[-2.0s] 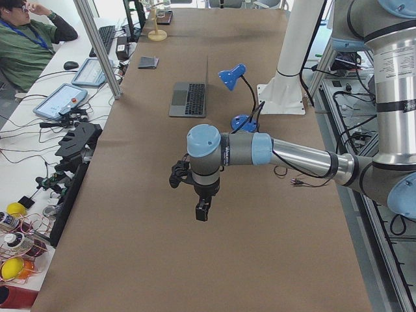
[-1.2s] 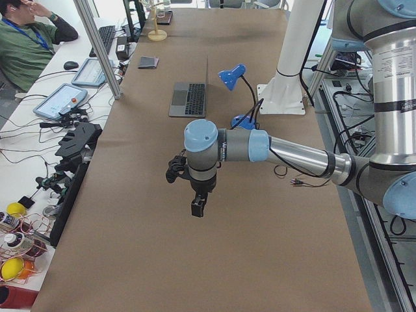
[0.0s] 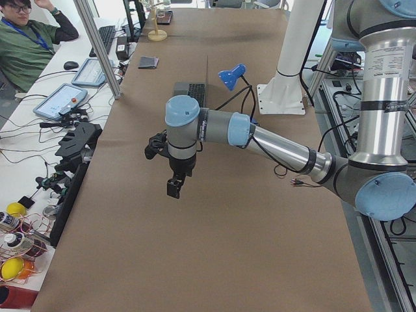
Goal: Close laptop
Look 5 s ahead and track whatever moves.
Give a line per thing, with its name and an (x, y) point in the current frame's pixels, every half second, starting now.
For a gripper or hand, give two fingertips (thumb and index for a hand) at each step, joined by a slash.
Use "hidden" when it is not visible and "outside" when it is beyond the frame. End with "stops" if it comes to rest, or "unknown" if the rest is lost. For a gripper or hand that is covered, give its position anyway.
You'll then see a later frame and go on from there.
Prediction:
human hand on the right: (35, 2)/(33, 0) (33, 5)/(31, 1) (31, 9)/(28, 3) (30, 9)/(28, 3) (31, 8)/(28, 2) (31, 11)/(27, 5) (30, 12)/(27, 6) (30, 12)/(27, 6) (30, 12)/(28, 6) (28, 9)/(30, 4) (29, 8)/(31, 3)
robot's left gripper: (176, 196)/(188, 176) (150, 177)/(166, 160) (146, 167)/(163, 151) (156, 150)/(170, 135) (174, 131)/(183, 114) (192, 117)/(197, 100) (201, 112)/(205, 97) (208, 97)/(209, 97) (207, 95)/(207, 95) (210, 95)/(210, 95) (216, 88)/(216, 88)
robot's right gripper: (213, 5)/outside (209, 4)/outside (207, 5)/(202, 0) (207, 13)/(204, 10) (212, 23)/(211, 21) (217, 31)/(218, 27) (222, 37)/(223, 34) (227, 42)/(227, 41) (231, 49)/(231, 49) (230, 53)/(230, 53) (224, 52)/(224, 52)

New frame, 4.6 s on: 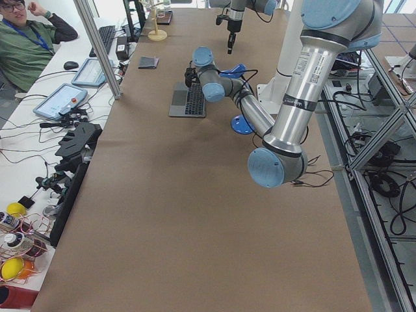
robot's left gripper: (211, 93)/(211, 93) (216, 87)/(216, 87) (214, 87)/(214, 87) (213, 86)/(213, 86) (212, 86)/(212, 86) (211, 87)/(211, 87) (207, 87)/(207, 87) (199, 88)/(199, 88) (192, 89)/(192, 89) (187, 92)/(187, 92) (181, 94)/(181, 94)
robot's right gripper: (229, 53)/(229, 53) (222, 53)/(222, 53) (217, 56)/(217, 56) (215, 58)/(215, 58) (213, 59)/(213, 59) (210, 59)/(210, 59) (206, 61)/(206, 61) (200, 61)/(200, 61) (194, 63)/(194, 63) (188, 67)/(188, 67) (185, 69)/(185, 69)

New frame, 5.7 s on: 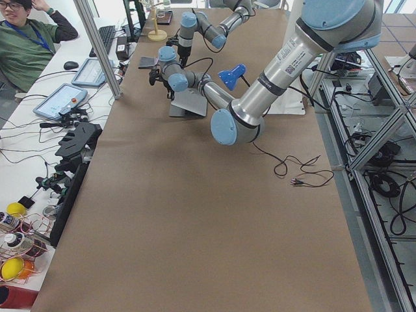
human hand on the right: (32, 5)/(30, 0) (31, 6)/(31, 1) (31, 7)/(33, 3) (33, 8)/(35, 4) (36, 9)/(38, 5) (45, 10)/(47, 6) (42, 14)/(40, 9) (36, 17)/(31, 12) (34, 18)/(28, 14) stops
robot's left gripper: (173, 98)/(173, 98) (169, 102)/(169, 102) (167, 107)/(167, 107) (171, 111)/(171, 111) (170, 108)/(170, 108) (167, 104)/(167, 103) (164, 109)/(170, 98) (161, 138)/(171, 125) (170, 191)/(181, 173) (192, 224)/(198, 201) (198, 230)/(202, 206)
robot's right gripper: (182, 72)/(182, 72) (177, 79)/(177, 79) (174, 83)/(174, 83) (175, 85)/(175, 85) (173, 83)/(173, 83) (168, 66)/(168, 66) (173, 44)/(174, 40) (185, 22)/(184, 15) (204, 5)/outside (216, 3)/outside (217, 4)/outside

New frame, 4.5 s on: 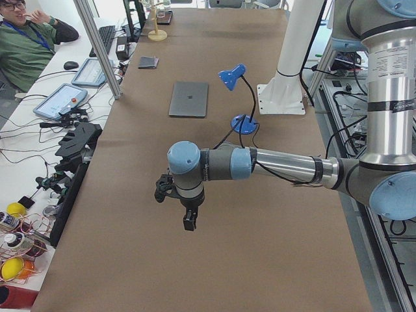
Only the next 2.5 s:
human hand on the right: (32, 19)/(25, 15) (32, 18)/(27, 14) (33, 17)/(28, 14) (38, 13)/(34, 10) (44, 8)/(41, 5) (50, 3)/(47, 0)
robot's left gripper: (192, 224)/(198, 201) (198, 230)/(202, 206) (204, 232)/(208, 208) (207, 230)/(211, 206) stops

